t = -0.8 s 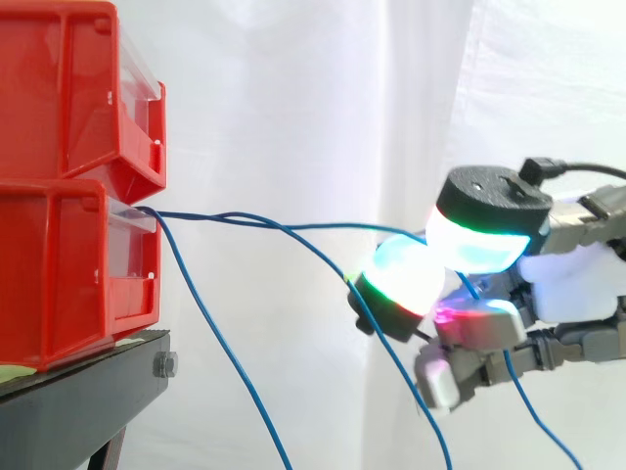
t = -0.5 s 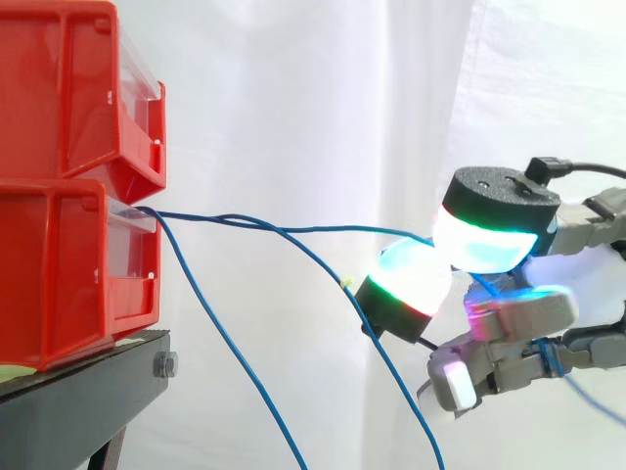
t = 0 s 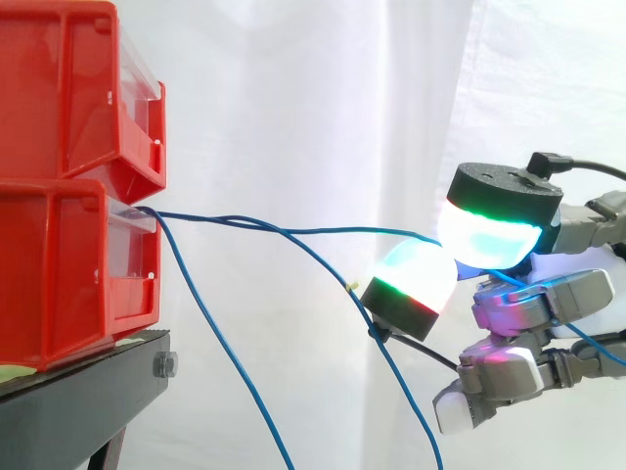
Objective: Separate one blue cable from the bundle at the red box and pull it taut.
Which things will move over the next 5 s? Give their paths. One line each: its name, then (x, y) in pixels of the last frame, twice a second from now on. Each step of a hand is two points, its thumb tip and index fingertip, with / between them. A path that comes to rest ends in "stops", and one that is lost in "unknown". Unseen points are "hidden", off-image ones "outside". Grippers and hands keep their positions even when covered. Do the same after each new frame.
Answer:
blue cable: (413, 234) (413, 238) (414, 232) (416, 227) (417, 213) (414, 212) (411, 208) (408, 203) (405, 198) (403, 199) (403, 203)
five-fingered robot hand: (477, 253)/(428, 262) (486, 257)/(435, 267) (476, 238)/(433, 261) (466, 220)/(432, 254) (457, 206)/(424, 239) (461, 212)/(427, 239) (465, 214)/(431, 237) (468, 210)/(436, 232) (471, 206)/(440, 227) (475, 206)/(444, 228) (475, 208)/(444, 232)

